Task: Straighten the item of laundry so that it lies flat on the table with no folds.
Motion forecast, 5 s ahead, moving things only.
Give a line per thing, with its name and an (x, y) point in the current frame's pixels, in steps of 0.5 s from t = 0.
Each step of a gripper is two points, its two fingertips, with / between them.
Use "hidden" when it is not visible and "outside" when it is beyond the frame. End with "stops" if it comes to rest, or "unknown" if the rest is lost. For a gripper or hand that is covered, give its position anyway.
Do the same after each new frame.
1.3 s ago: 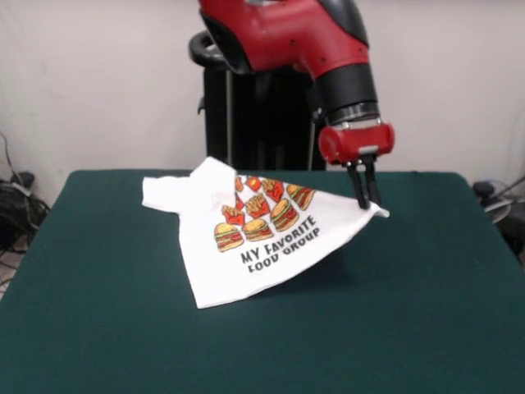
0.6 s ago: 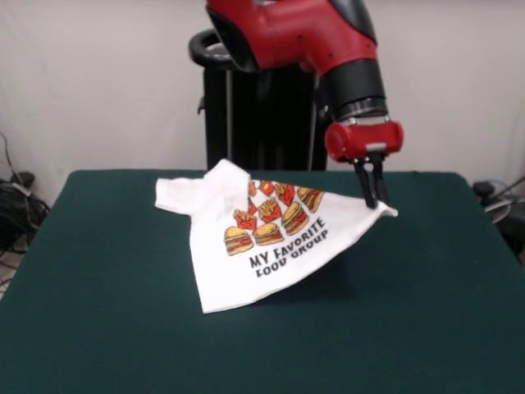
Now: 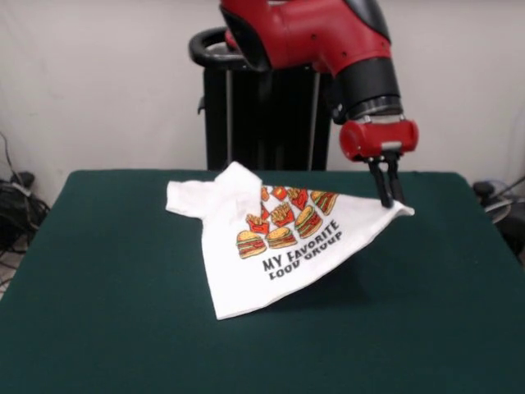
white t-shirt with burger print: (274, 233) (275, 234) (276, 240) (281, 245) stops
gripper: (400, 202)/(400, 202) (400, 202)/(400, 202) (412, 199)/(390, 203) (409, 200)/(388, 203) (341, 163)/(319, 168) (276, 133)/(252, 137) (253, 136)/(229, 140) (238, 153)/(215, 156) (244, 194)/(221, 198) (245, 224)/(224, 229) (235, 234)/(215, 239)

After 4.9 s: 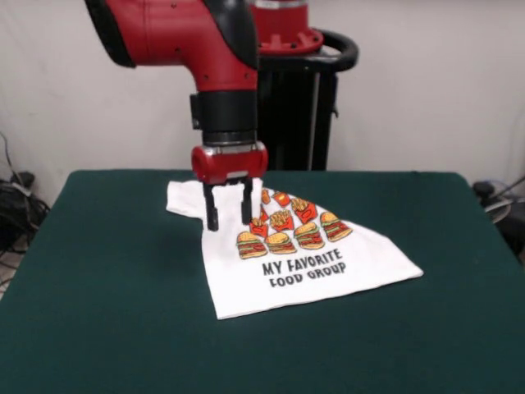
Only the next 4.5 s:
gripper: (245, 224)/(224, 229) (235, 234)/(215, 239) (234, 240)/(213, 244) (233, 240)/(213, 244) (233, 240)/(213, 244) (223, 242)/(223, 242) (222, 241)/(222, 241) (212, 238)/(212, 238) (198, 235)/(198, 235) (193, 234)/(193, 234)

